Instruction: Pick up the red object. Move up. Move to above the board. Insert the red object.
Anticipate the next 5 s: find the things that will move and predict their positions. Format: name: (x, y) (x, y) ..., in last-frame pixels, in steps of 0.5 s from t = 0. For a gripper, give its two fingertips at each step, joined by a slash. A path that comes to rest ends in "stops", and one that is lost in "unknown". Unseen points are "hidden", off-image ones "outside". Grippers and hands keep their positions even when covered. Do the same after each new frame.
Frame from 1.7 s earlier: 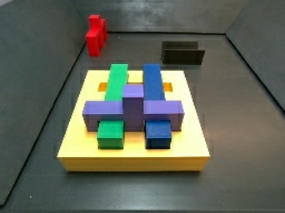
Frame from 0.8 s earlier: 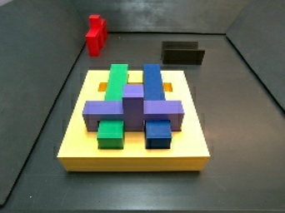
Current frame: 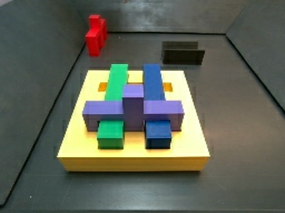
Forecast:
red three-legged block: (96, 35) (96, 35) (96, 35) (96, 35) (96, 35) (96, 35) (96, 35) (97, 35) (97, 35) (97, 29) (94, 12)
robot gripper: (125, 2)/(106, 0) (114, 8)/(99, 1) (104, 14)/(96, 4) (97, 20)/(97, 10) (92, 25)/(97, 15) (92, 30)/(97, 19) (93, 30)/(97, 21) (94, 28)/(96, 23) (95, 28)/(97, 23) (95, 21)/(97, 16) (94, 12)/(96, 7)

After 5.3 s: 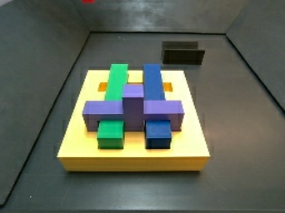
red three-legged block: (90, 0) hidden hidden (145, 0) hidden hidden (135, 2) (134, 12) (135, 33) (136, 53) (136, 53)

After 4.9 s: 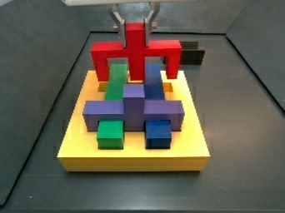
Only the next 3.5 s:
red three-legged block: (136, 53) (136, 52) (134, 56) (135, 64) (136, 67) (135, 70) (134, 72) (133, 76)
robot gripper: (147, 46)/(124, 47) (147, 45)/(124, 47) (145, 49)/(123, 50) (146, 57)/(124, 58) (147, 61)/(126, 61) (146, 64)/(125, 64) (145, 66)/(124, 67) (143, 70)/(123, 70)

